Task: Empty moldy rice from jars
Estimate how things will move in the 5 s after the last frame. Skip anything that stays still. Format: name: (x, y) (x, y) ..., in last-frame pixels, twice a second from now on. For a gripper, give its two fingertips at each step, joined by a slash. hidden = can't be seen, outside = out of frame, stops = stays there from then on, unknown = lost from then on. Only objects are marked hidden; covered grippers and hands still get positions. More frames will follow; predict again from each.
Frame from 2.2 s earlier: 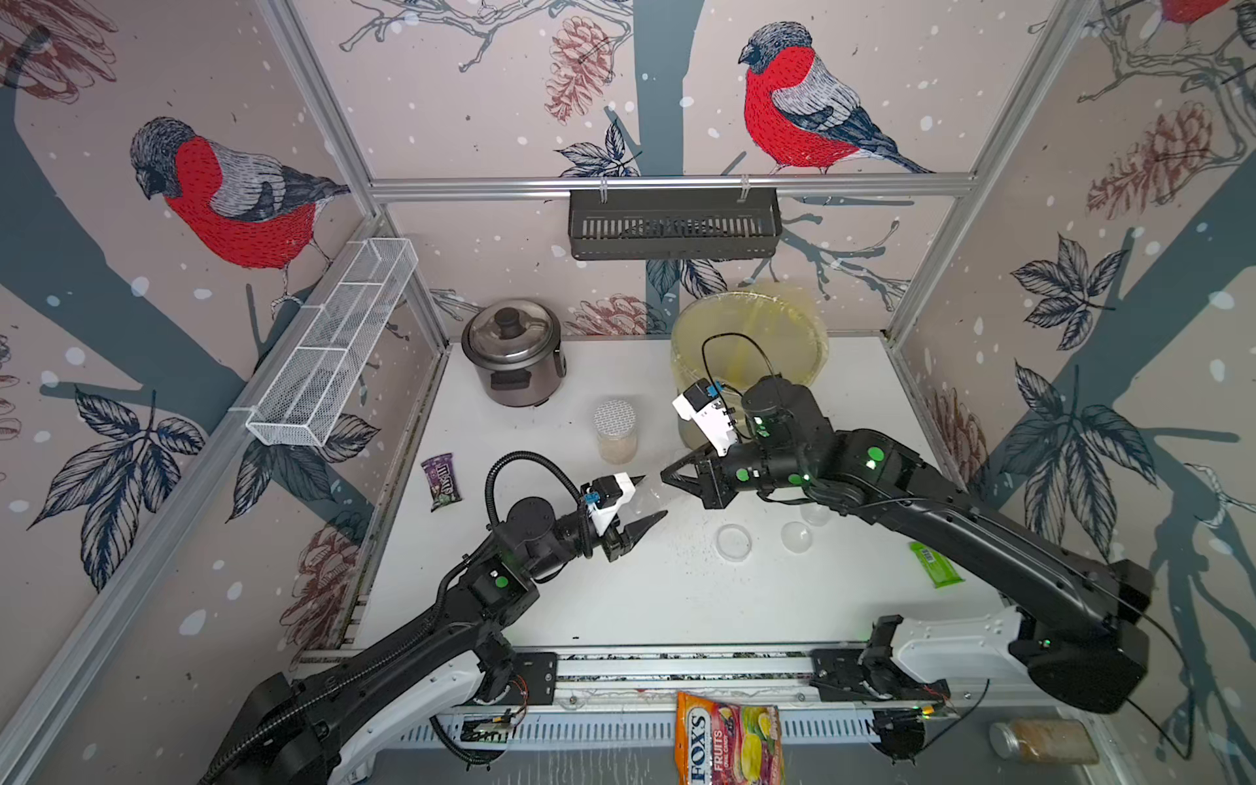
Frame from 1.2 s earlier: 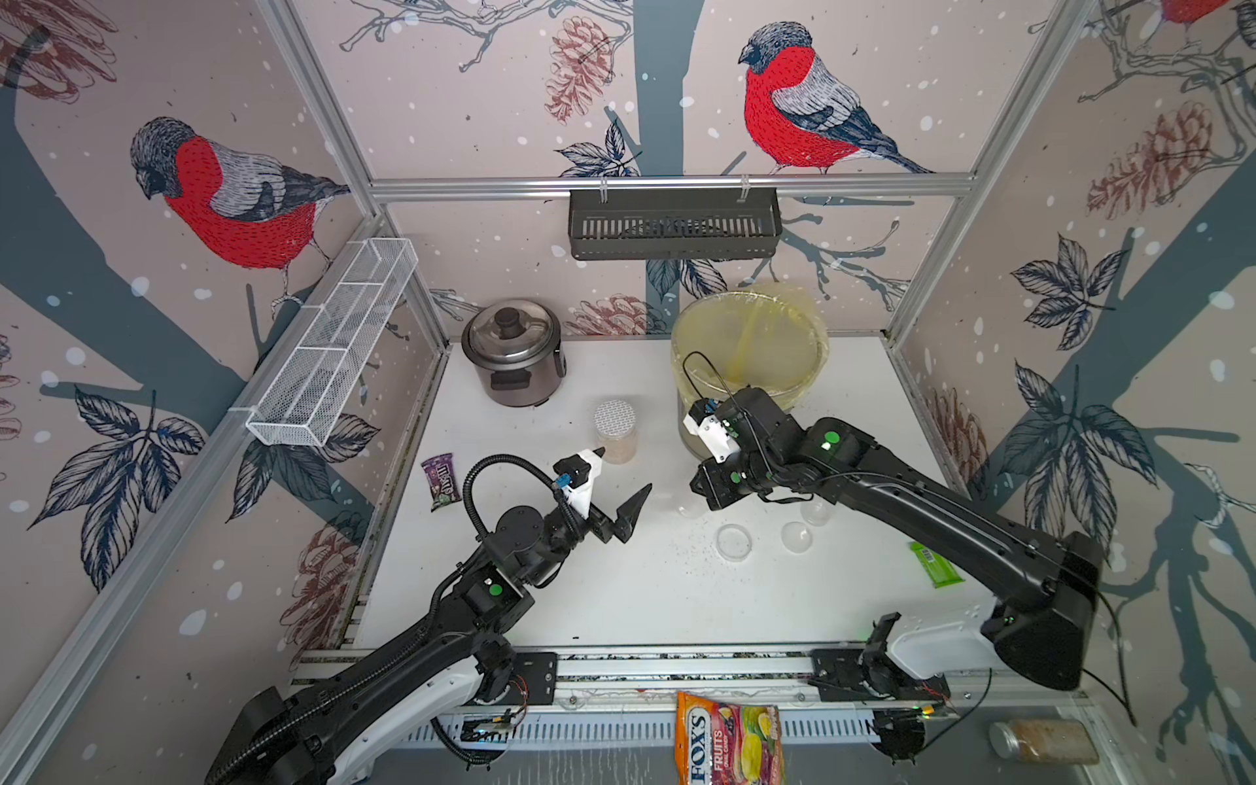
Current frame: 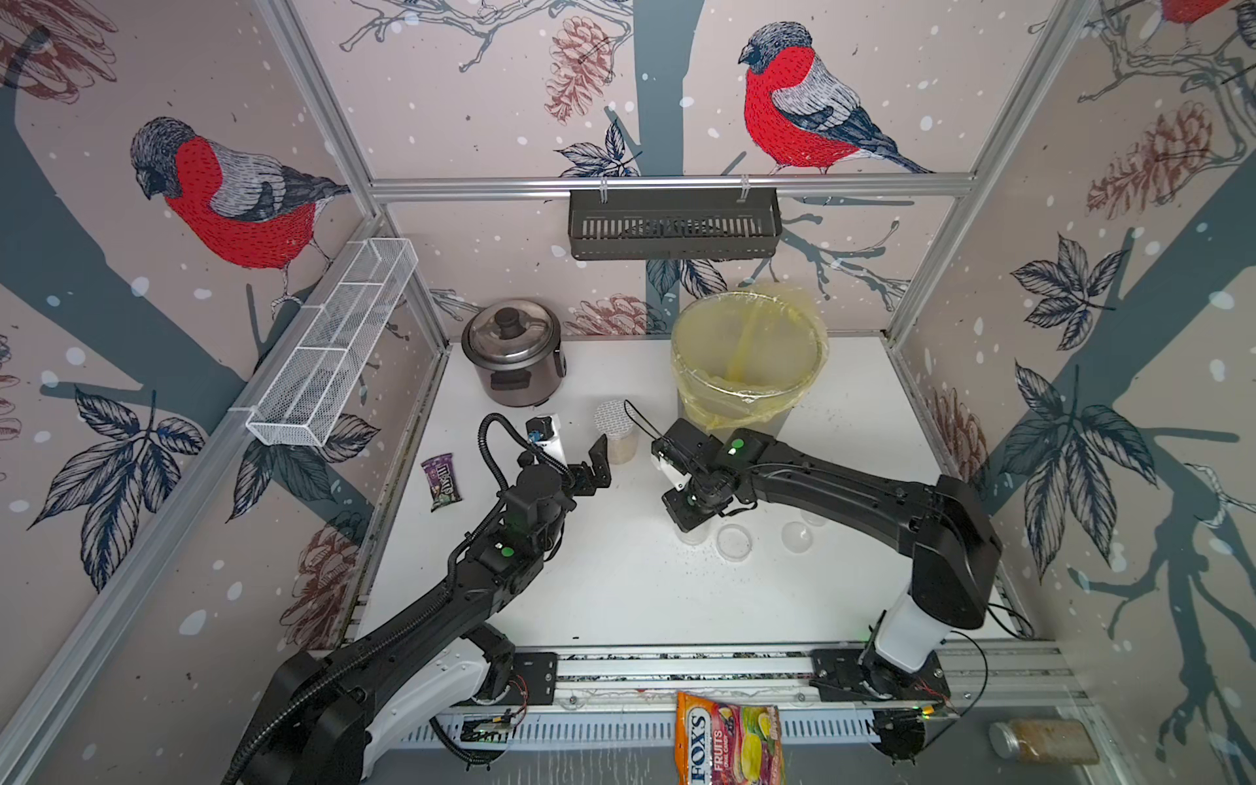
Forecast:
robot's left gripper: (553, 439)/(603, 436) (553, 439)/(603, 436) (553, 438)/(603, 435) (542, 441)/(591, 429) (525, 450)/(574, 430) (501, 466)/(550, 443) (505, 471)/(554, 449) (509, 473)/(558, 453) stops
robot's right gripper: (676, 518)/(682, 514) (666, 518)/(686, 506) (662, 506)/(693, 488) (654, 485)/(701, 459) (634, 443)/(685, 422) (604, 418)/(653, 403) (594, 427)/(640, 412) (596, 434)/(641, 420) stops

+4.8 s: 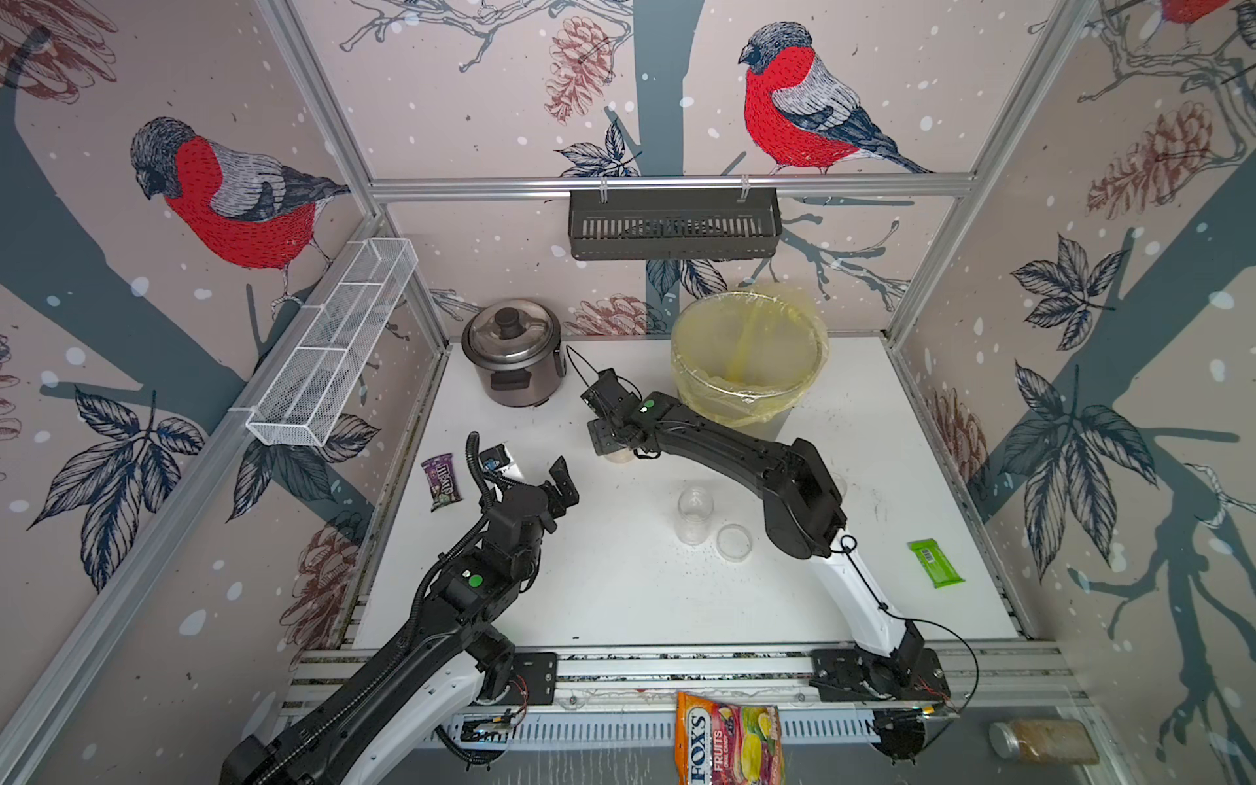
robot's left gripper: (512, 478)/(561, 459) (519, 479)/(566, 464) (552, 459)/(599, 464) (583, 443)/(629, 461) (590, 441)/(636, 462) (588, 438)/(635, 460) (588, 435)/(637, 460) (595, 435)/(641, 462) (607, 438)/(637, 458) stops

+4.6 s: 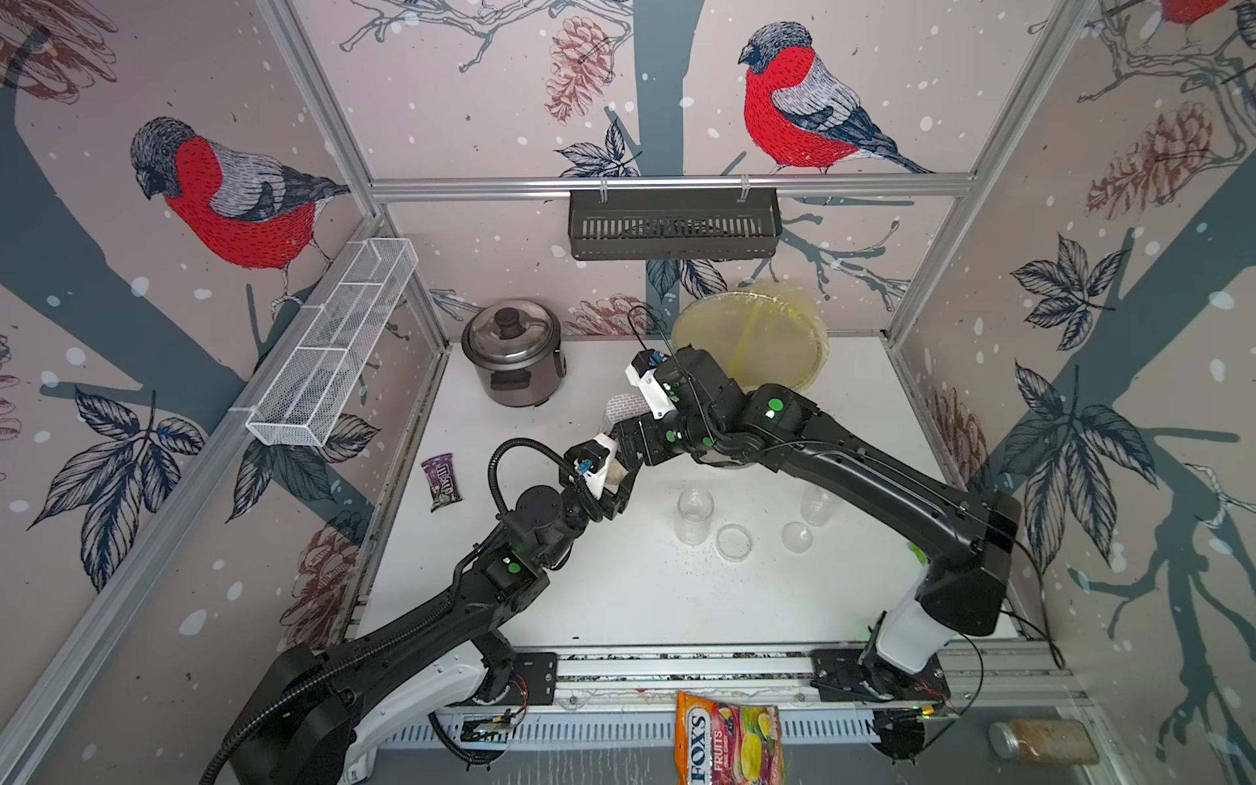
white patterned lid: (628, 412) (628, 412) (629, 414) (631, 417) (642, 422) (650, 426) stops
robot's right gripper: (604, 448)/(648, 432) (607, 447)/(655, 432) (612, 457)/(659, 443) (649, 452)/(696, 441) (659, 406)/(706, 412) (631, 425)/(680, 428) (622, 424)/(671, 423) (627, 424)/(675, 422) (628, 428)/(668, 426) (634, 435)/(666, 430) (636, 430)/(668, 414)

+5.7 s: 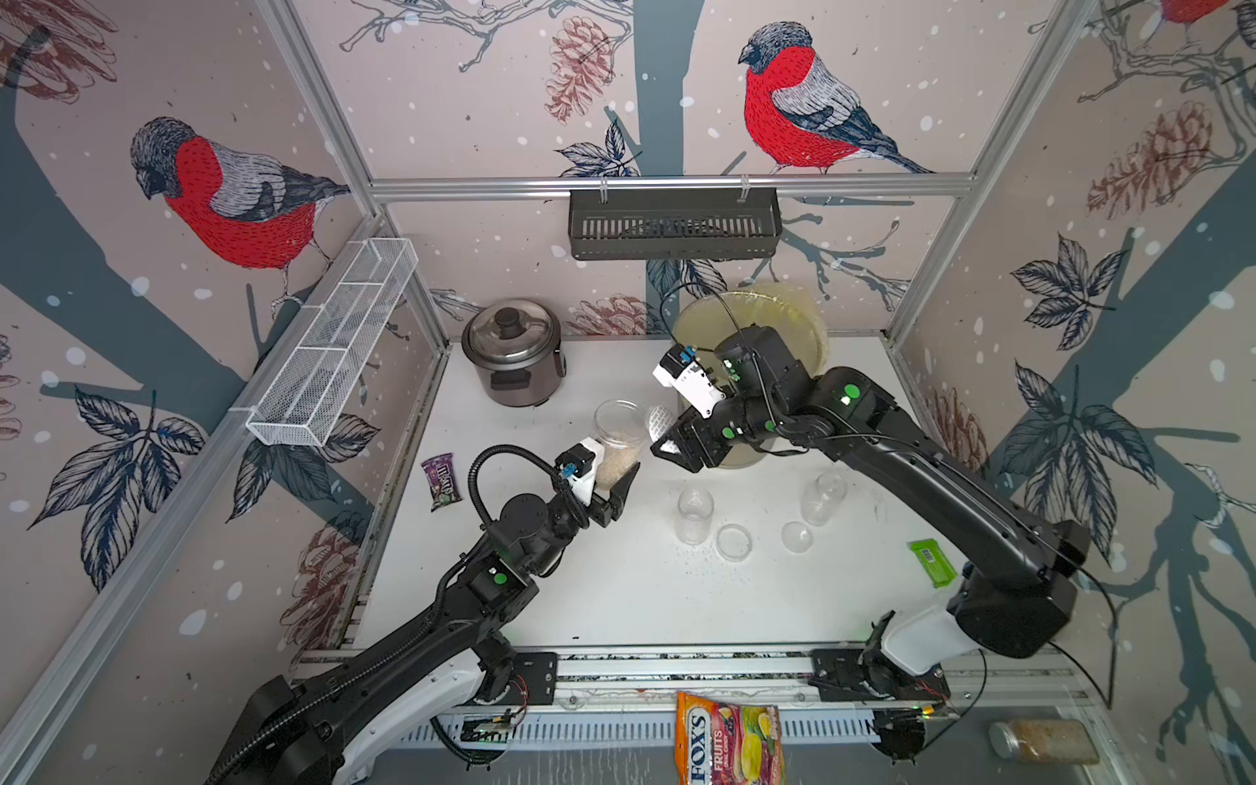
clear rice jar: (616, 444) (595, 430) (561, 416) (538, 422) (528, 427) (526, 428) (523, 428) (523, 423) (556, 407) (605, 387) (666, 351)
white patterned lid: (663, 426) (659, 455) (646, 465) (630, 475) stops
robot's left gripper: (603, 440)/(637, 463) (581, 428)/(619, 445) (548, 420)/(590, 429) (525, 426)/(569, 428) (518, 432)/(561, 433) (518, 433)/(562, 435) (515, 432)/(558, 433) (513, 425)/(557, 426) (540, 409)/(584, 418) (588, 386)/(629, 406) (653, 323)/(686, 355)
robot's right gripper: (654, 450)/(678, 425) (654, 485)/(672, 455) (641, 493)/(658, 465) (621, 494)/(640, 468) (610, 499)/(633, 472) (610, 498)/(638, 468) (605, 491)/(637, 459) (601, 460)/(639, 432) (633, 418)/(681, 393) (695, 392)/(744, 379) (774, 369)/(821, 374)

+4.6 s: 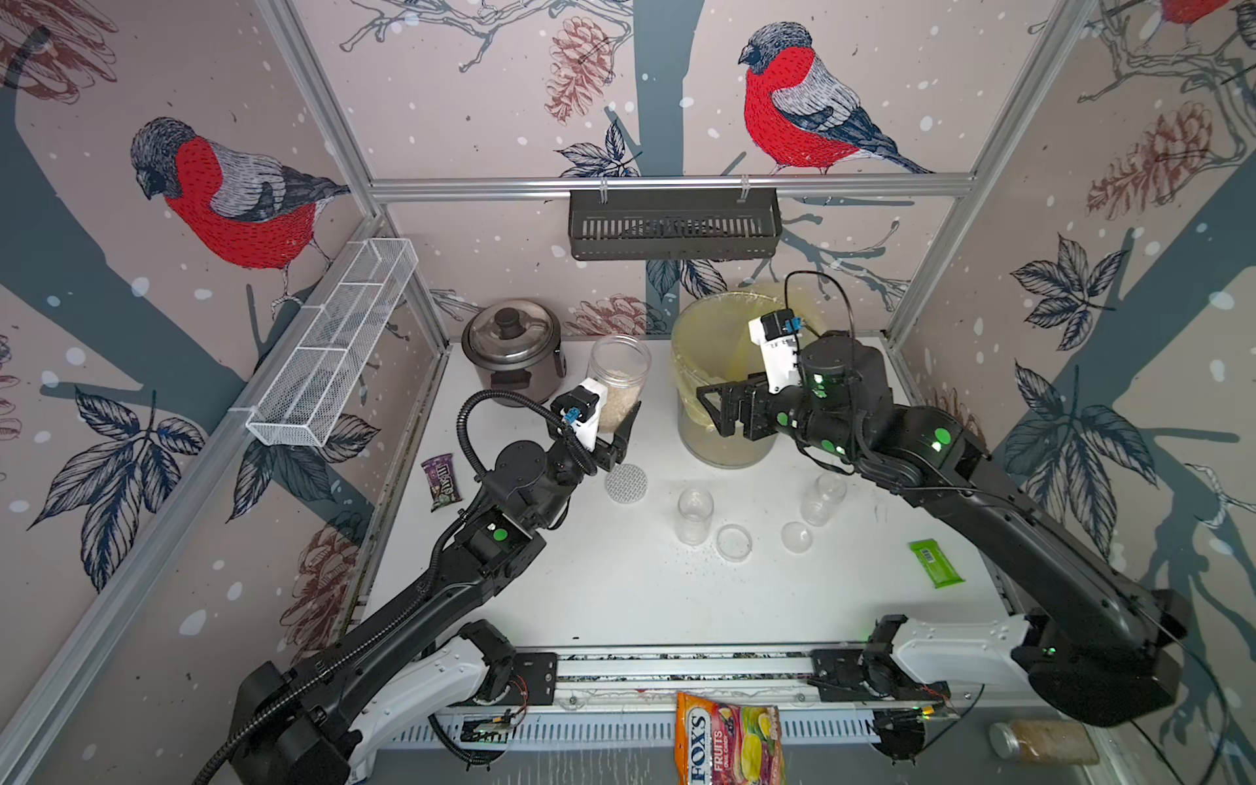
clear rice jar: (614, 383) (679, 343) (728, 324) (740, 327) (745, 328) (752, 344) (746, 355) (750, 354) (750, 345) (752, 347) (769, 322)
robot's left gripper: (598, 380)/(638, 402) (665, 313)/(696, 346) (710, 309)/(730, 347) (715, 317)/(734, 354) (710, 293)/(720, 331) (712, 300)/(701, 334) (724, 301)/(702, 328) (742, 298)/(719, 322) (741, 291)/(717, 315) (740, 292)/(716, 316) (756, 267)/(739, 299)
robot's right gripper: (700, 391)/(749, 379) (795, 365)/(840, 374) (822, 362)/(862, 377) (796, 355)/(826, 364) (821, 357)/(852, 370) (853, 366)/(883, 385) (856, 369)/(881, 391) (853, 374)/(878, 395) (850, 376)/(873, 397) (840, 373)/(861, 393) (843, 364)/(864, 382)

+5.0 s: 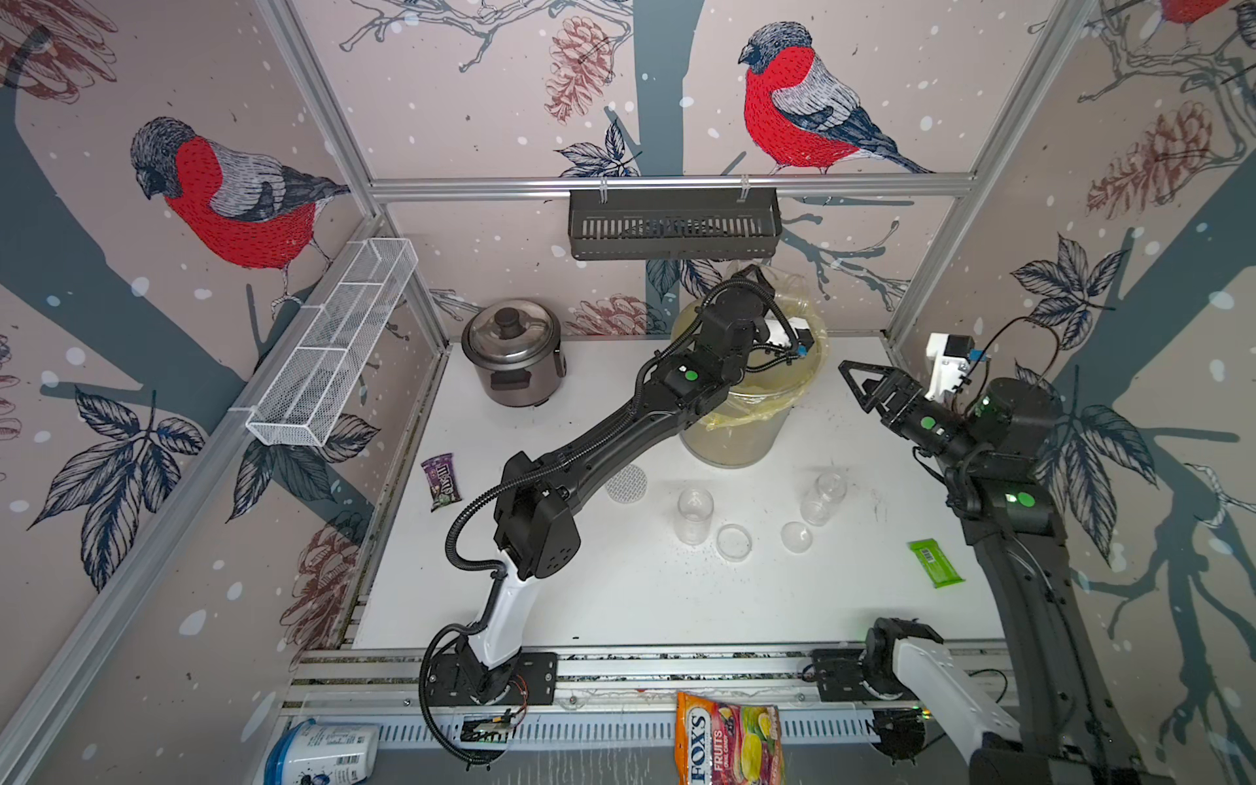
robot's left gripper: (756, 267)/(739, 299) (752, 268)/(750, 307) (729, 289)/(728, 327) (721, 295)/(718, 331) stops
robot's right gripper: (843, 364)/(864, 382) (849, 350)/(870, 367) (835, 326)/(852, 343) (790, 296)/(803, 314) (764, 296)/(773, 310) (755, 307)/(759, 316) (752, 308)/(753, 311) stops

